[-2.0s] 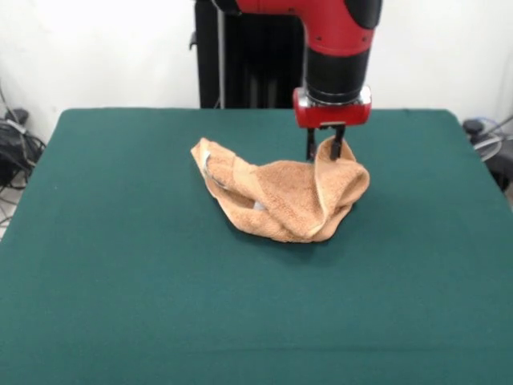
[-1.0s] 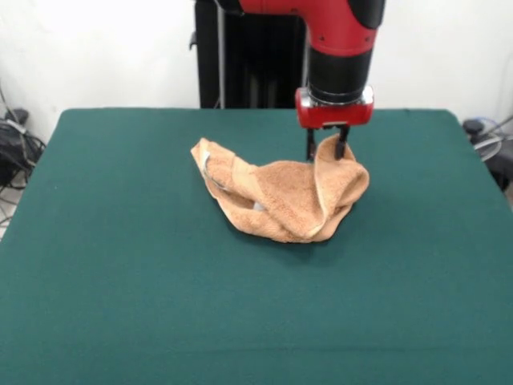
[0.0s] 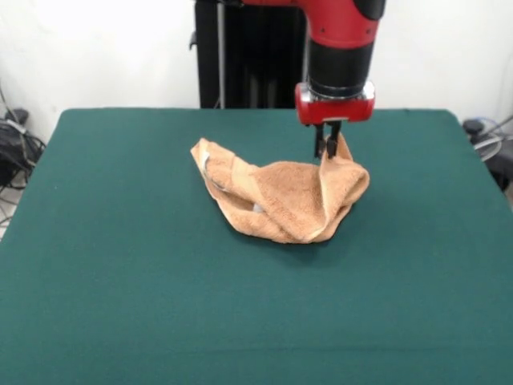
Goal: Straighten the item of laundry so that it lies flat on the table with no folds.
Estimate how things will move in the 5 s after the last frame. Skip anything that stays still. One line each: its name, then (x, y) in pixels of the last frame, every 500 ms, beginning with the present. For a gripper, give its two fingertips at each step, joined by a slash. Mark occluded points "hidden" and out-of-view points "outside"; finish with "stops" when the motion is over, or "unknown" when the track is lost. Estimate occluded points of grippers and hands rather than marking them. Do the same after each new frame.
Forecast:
orange towel: (282, 192) (281, 188) (278, 171) (261, 135) (240, 112) (220, 101) (177, 85) (143, 81) (158, 100) (187, 144) (202, 164)
gripper: (326, 158)/(326, 158) (330, 127)/(330, 127) (327, 86)/(327, 86) (277, 33)/(277, 33) outside outside outside outside outside (222, 74)/(222, 74) (259, 112)/(259, 112)

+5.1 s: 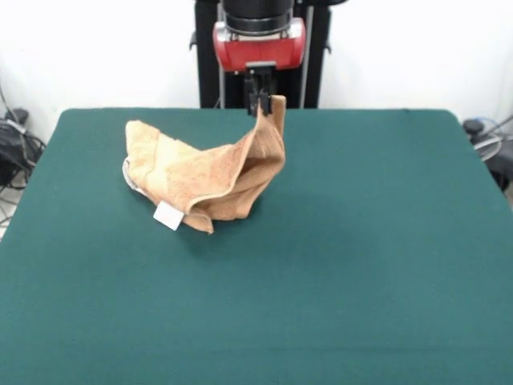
orange towel: (205, 168) (206, 170) (219, 173) (225, 177) (233, 182) (238, 190) (248, 212) (258, 227) (273, 245) (276, 255) (276, 255)
gripper: (261, 114)/(261, 114) (258, 117)/(258, 117) (273, 124)/(273, 124) (290, 128)/(290, 128) (296, 135)/(296, 135) (300, 139)/(300, 139) (306, 147)/(306, 147) (318, 159)/(318, 159) (329, 162)/(289, 169) (324, 156)/(284, 162) (328, 126)/(291, 132)

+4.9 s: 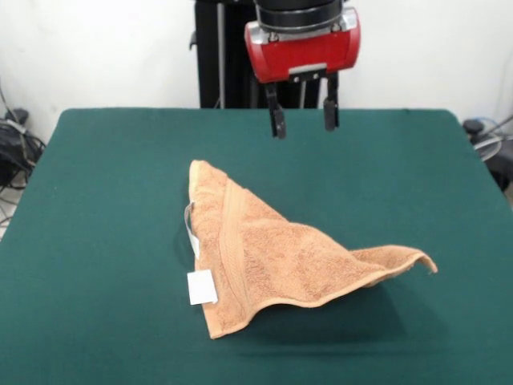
gripper: (327, 130)/(289, 137) (324, 113)/(287, 119) (319, 117)/(281, 123) (299, 114)/(259, 119) (243, 121)/(202, 125) (246, 186)/(209, 190) (262, 209)/(227, 214) (260, 214)/(225, 219) (257, 215)/(221, 219) (261, 228)/(226, 232) (271, 229)/(238, 234)

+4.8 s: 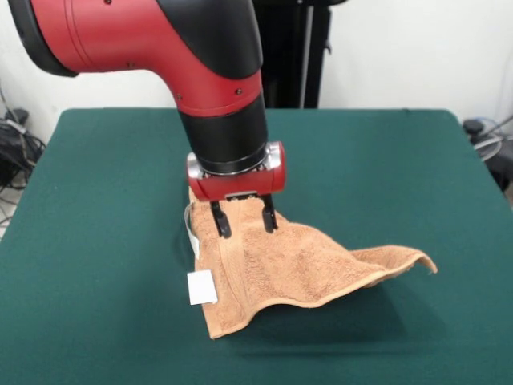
orange towel: (276, 255) (276, 255) (277, 257) (280, 261) (281, 263) (281, 265) (272, 266) (245, 274) (221, 287) (222, 308) (222, 308)
gripper: (267, 230)/(234, 236) (271, 229)/(238, 235) (268, 257)/(234, 262) (276, 278)/(245, 282) (259, 283)/(258, 283) (259, 283)/(258, 283) (238, 251)/(238, 251) (200, 234)/(200, 234) (172, 246)/(172, 246) (183, 245)/(145, 246) (178, 244)/(141, 246)

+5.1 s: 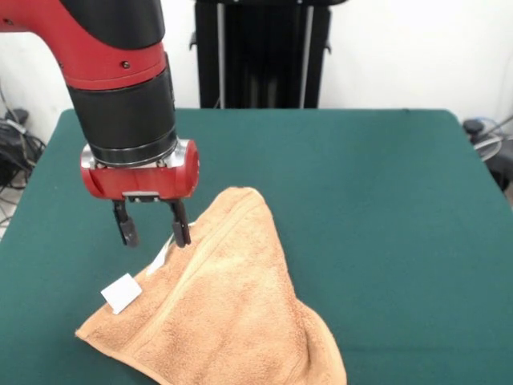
gripper: (178, 244)/(141, 246) (181, 237)/(143, 238) (194, 221)/(156, 222) (215, 213)/(179, 214) (231, 222)/(196, 224) (255, 233)/(223, 236) (267, 239)/(238, 243) (267, 244)/(238, 247) (252, 246)/(252, 246) (255, 245)/(249, 246) (268, 241)/(239, 245)

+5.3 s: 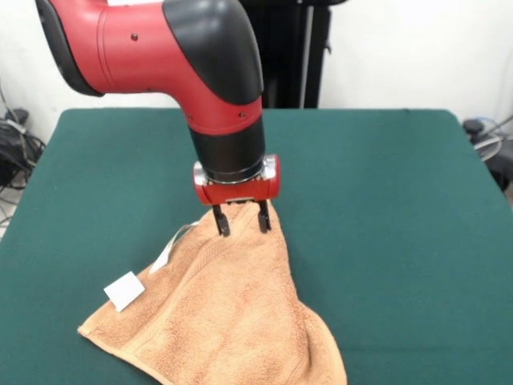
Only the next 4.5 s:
gripper: (262, 231)/(232, 235) (249, 227)/(220, 230) (249, 234)/(221, 238) (234, 237)/(234, 237) (234, 237)/(234, 237) (250, 236)/(222, 239) (250, 237)/(222, 240) (242, 238)/(224, 241) (229, 241)/(229, 241) (230, 240)/(230, 240)

